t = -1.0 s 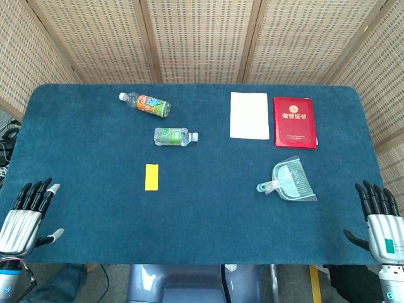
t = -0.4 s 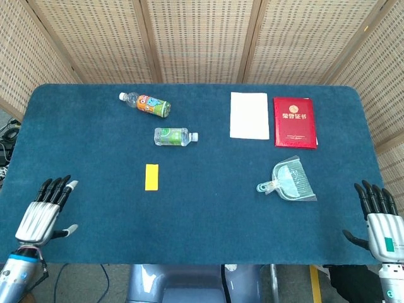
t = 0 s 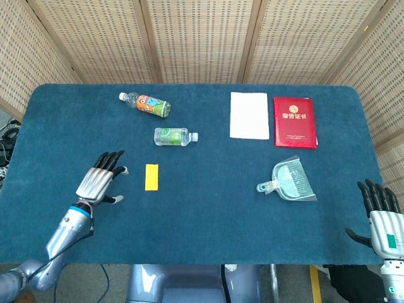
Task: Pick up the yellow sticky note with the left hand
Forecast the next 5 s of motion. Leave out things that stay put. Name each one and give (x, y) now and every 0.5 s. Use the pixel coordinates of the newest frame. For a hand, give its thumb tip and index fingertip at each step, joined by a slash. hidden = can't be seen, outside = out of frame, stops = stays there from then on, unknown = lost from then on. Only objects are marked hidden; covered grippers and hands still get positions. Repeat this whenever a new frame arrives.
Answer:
left robot hand: (122, 198)/(127, 173) (152, 193)/(157, 173) (153, 194)/(157, 174) (152, 193)/(156, 173) (152, 190)/(154, 170) (146, 184)/(149, 164) (149, 191)/(152, 171) (150, 192)/(153, 173) (151, 191)/(153, 174) (151, 190)/(153, 174) (150, 185)/(152, 174)

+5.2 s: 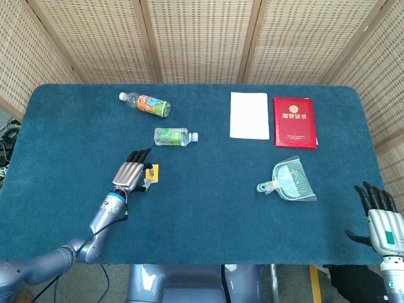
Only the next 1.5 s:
yellow sticky note: (151, 175) (151, 175) (151, 172) (151, 159)
left robot hand: (150, 182)/(152, 174) (151, 181)/(151, 178) (151, 179)/(150, 175) (150, 161)/(150, 151)

